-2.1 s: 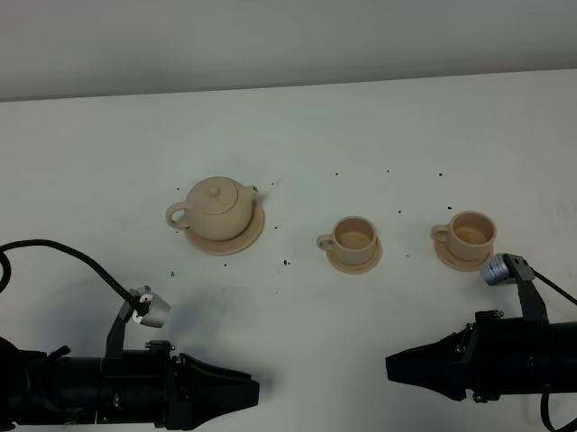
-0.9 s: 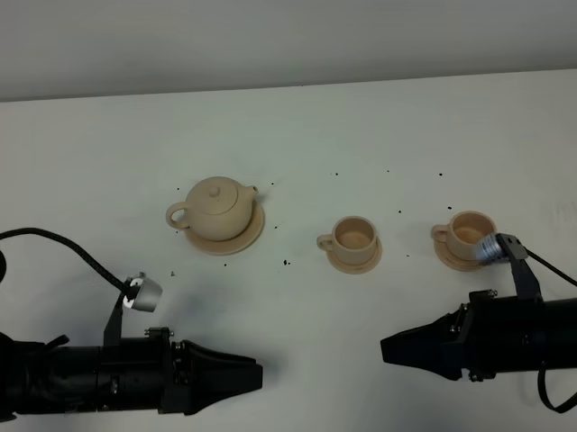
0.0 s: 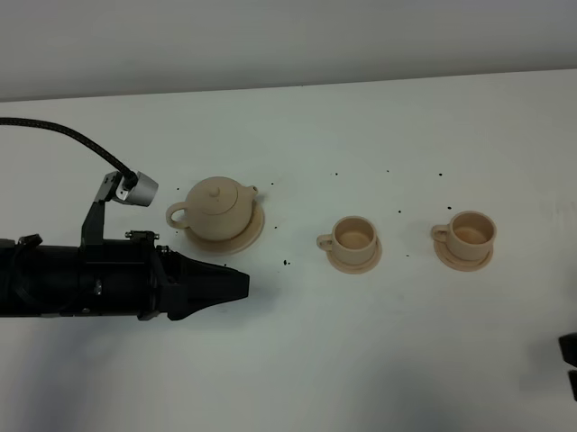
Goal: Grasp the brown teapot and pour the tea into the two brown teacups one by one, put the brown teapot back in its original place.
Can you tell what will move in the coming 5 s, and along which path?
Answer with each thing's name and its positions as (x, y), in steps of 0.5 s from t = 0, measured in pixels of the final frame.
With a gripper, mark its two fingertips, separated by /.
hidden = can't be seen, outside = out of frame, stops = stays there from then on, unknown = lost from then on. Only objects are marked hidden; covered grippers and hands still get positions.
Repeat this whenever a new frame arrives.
left gripper: (249, 286)/(242, 279) (245, 279)/(237, 270) (245, 279)/(237, 270) (245, 279)/(237, 270) (245, 281)/(237, 272) (233, 271)/(226, 261) (187, 250)/(184, 238) (122, 256)/(125, 233) (65, 262)/(74, 228) (110, 257)/(123, 225) (147, 217)/(162, 200)

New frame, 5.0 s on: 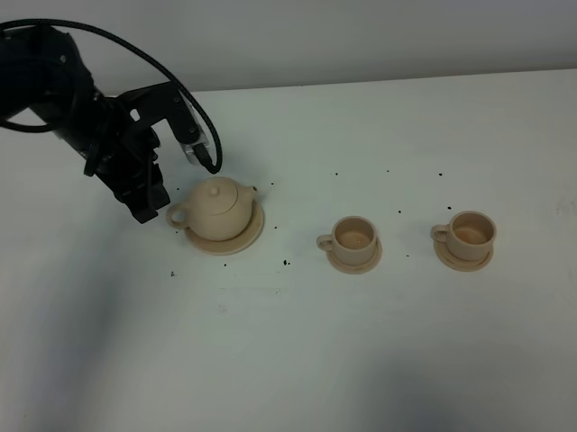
brown teapot: (215, 209) (215, 209) (215, 209) (215, 209) (215, 209) (215, 209) (216, 208) (218, 208) (218, 207) (216, 199) (237, 184)
left gripper: (147, 217)/(161, 200) (152, 219)/(164, 204) (158, 220)/(169, 207) (178, 223)/(185, 209) (173, 224)/(181, 210) (176, 225)/(183, 212) (178, 225)/(184, 213) (179, 223)/(183, 214) (179, 222)/(183, 213) (177, 215)/(181, 206) (194, 202)/(200, 193)

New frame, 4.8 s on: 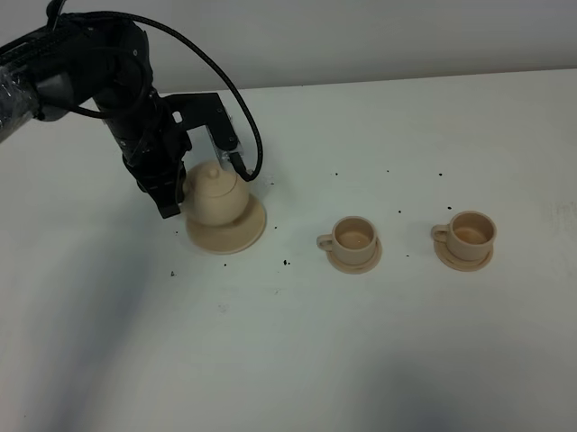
brown teapot: (213, 193) (264, 175) (326, 168) (378, 168) (417, 172) (424, 178) (428, 181) (432, 183) (435, 180) (438, 178) (441, 177)
left gripper: (172, 208)/(178, 199) (219, 196)/(225, 186) (282, 187)/(287, 177) (334, 182)/(339, 173) (372, 180)/(377, 171) (379, 175)/(383, 166) (384, 174)/(388, 166) (389, 173)/(392, 164) (393, 168)/(397, 159) (397, 162)/(401, 154) (403, 156)/(406, 148)

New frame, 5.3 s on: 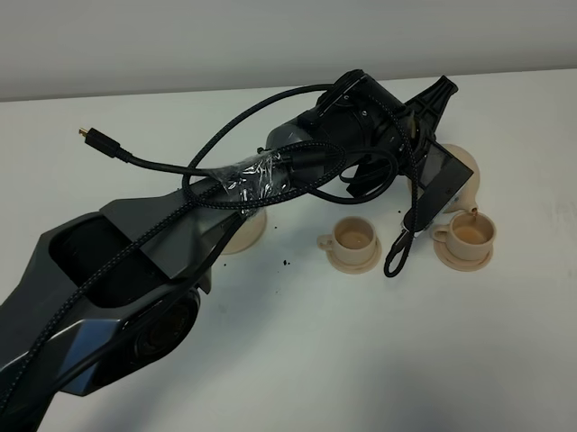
brown teapot: (444, 177) (445, 177) (447, 175) (452, 174) (453, 171) (456, 168) stops
left gripper: (408, 154)/(411, 146) (411, 150)/(415, 142) (415, 147)/(419, 138) (421, 144)/(425, 136) (424, 140)/(428, 132) (428, 136)/(432, 128) (430, 135)/(434, 127) (432, 134)/(436, 126) stops

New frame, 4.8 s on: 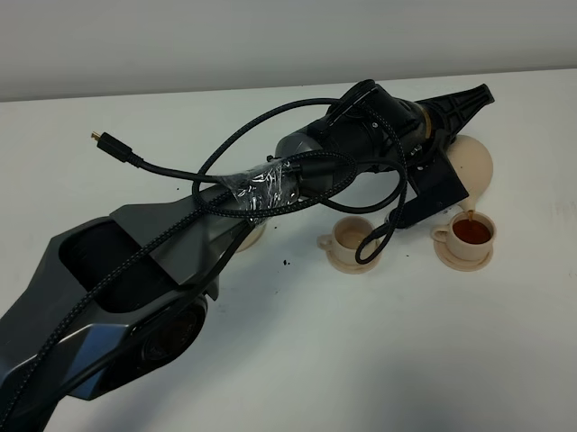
brown teapot: (459, 167) (459, 166) (461, 172) (457, 175) (441, 167) (403, 168) (366, 169) (328, 174) (292, 198) (296, 192) (307, 189)
left gripper: (435, 133)/(439, 125) (434, 133)/(437, 125) (431, 140)/(435, 132) (424, 146)/(428, 138) (398, 152)/(402, 144) (362, 162)/(366, 154) (326, 172)/(330, 163) (289, 184)/(293, 175) (249, 203)/(253, 193) (252, 189)/(257, 180) (263, 179)/(268, 170)

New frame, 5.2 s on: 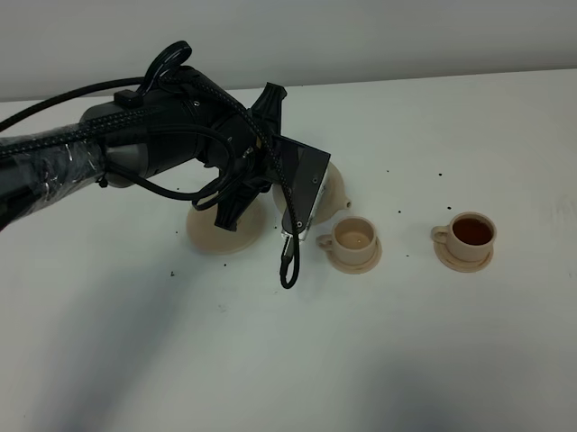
brown teapot: (309, 190) (305, 189) (309, 185) (312, 184) (312, 184) (315, 186) (319, 187) (323, 186) (327, 184) (329, 179) (331, 174)
left gripper: (266, 177)/(270, 169) (264, 170)/(269, 162) (271, 162)/(275, 154) (277, 159)/(281, 151) (278, 156)/(283, 148) (282, 159)/(286, 150) (286, 159)/(291, 151) (291, 157)/(296, 149) (296, 155)/(300, 147) (299, 149)/(304, 141) (303, 143)/(308, 135)

